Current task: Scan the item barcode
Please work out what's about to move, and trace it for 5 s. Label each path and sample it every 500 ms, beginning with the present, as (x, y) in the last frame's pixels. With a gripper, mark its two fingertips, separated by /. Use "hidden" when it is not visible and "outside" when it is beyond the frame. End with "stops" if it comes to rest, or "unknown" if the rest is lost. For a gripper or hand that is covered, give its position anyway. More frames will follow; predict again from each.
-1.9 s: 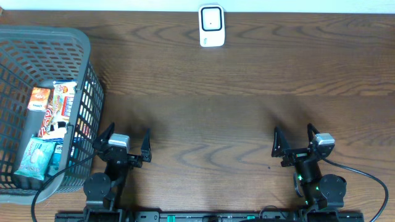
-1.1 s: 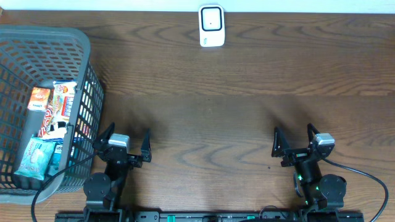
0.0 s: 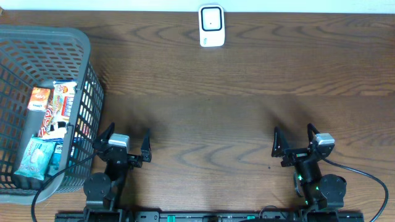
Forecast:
robot's left gripper: (115, 124)/(147, 129) (115, 124)/(147, 129) (118, 130)/(149, 135) (110, 138)/(144, 144) (107, 140)/(142, 145) (116, 140)/(150, 149) (105, 116)/(140, 118) (50, 98)/(87, 76) (14, 131)/(29, 96) (36, 127)/(53, 101) (73, 112)/(73, 112)

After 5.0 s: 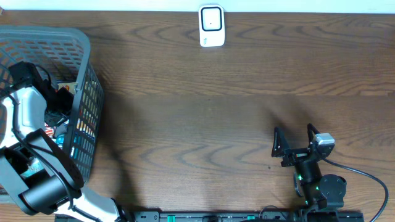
white and yellow snack bag: (64, 110) (96, 85) (127, 61) (177, 67) (216, 96) (221, 107) stops
robot's left gripper: (73, 112)/(73, 112) (28, 90)/(29, 89) (72, 67)/(73, 66) (177, 74)/(178, 73) (208, 96)/(209, 96) (201, 106)/(227, 109) (181, 90)/(213, 95) (119, 71)/(161, 67) outside/(35, 71) outside/(11, 90) (18, 128)/(36, 96)

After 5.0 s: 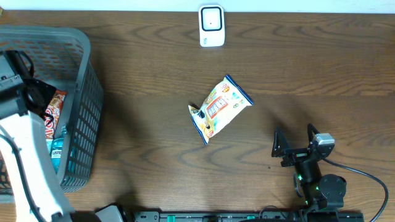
red candy bar: (52, 114) (52, 114) (52, 114) (53, 111) (41, 100) (21, 90) (59, 76) (113, 79) (160, 93) (206, 108) (219, 117)
robot's left gripper: (18, 128)/(36, 96) (33, 133)/(48, 105) (42, 130)/(63, 108) (54, 116)/(54, 115) (46, 108)/(47, 107) (20, 95)/(21, 94) (69, 79)/(70, 79) (119, 83)/(121, 83) (182, 95)/(183, 95) (210, 110)/(211, 111) (219, 122)/(220, 122)

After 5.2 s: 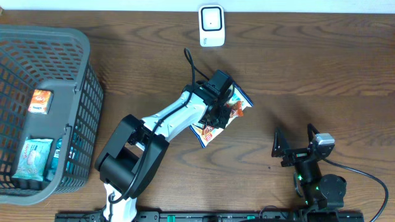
white and yellow snack bag: (220, 111) (215, 111) (211, 110) stops
red candy bar: (222, 120) (213, 125) (207, 135) (207, 140) stops
robot's left gripper: (220, 122)/(221, 122) (201, 122)/(226, 131) (180, 90)/(213, 99) (96, 78)/(142, 75) (3, 109)/(49, 78) outside/(25, 69) (18, 121)/(37, 90) (36, 119)/(52, 94) (36, 112)/(50, 87) (41, 109)/(47, 99) (30, 101)/(35, 92)

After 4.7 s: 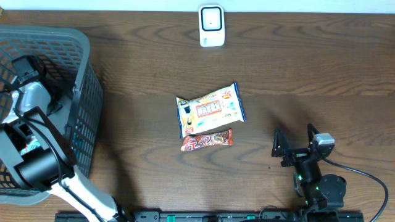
small orange packet: hidden (6, 63) (107, 46) (158, 65) (209, 85) (251, 108) (266, 132) (270, 136) stops
robot's left gripper: (42, 108)/(47, 100) (17, 85)/(22, 74) (117, 59)/(127, 53) (226, 78)/(236, 77) (239, 96)/(252, 96) (238, 107)/(257, 107) (224, 98)/(252, 99) (70, 72)/(101, 49) (39, 155)/(28, 121) (67, 157)/(55, 133) (77, 166)/(61, 147)

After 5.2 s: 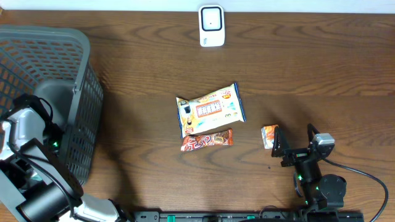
blue mouthwash bottle: hidden hidden (72, 133) (68, 116) (63, 120) (60, 124) (60, 124) hidden hidden hidden hidden
pale teal wipes pack: (33, 159) hidden hidden (34, 139) (37, 139) hidden hidden hidden hidden (48, 138) (48, 138)
robot's left gripper: (76, 167)/(60, 147) (66, 161)/(61, 144) (61, 144)/(58, 124) (28, 114)/(25, 96) (30, 106)/(28, 79) (49, 136)/(51, 105) (68, 143)/(54, 118) (79, 130)/(65, 106) (72, 116)/(65, 103) (70, 111)/(67, 101) (65, 109)/(64, 102)

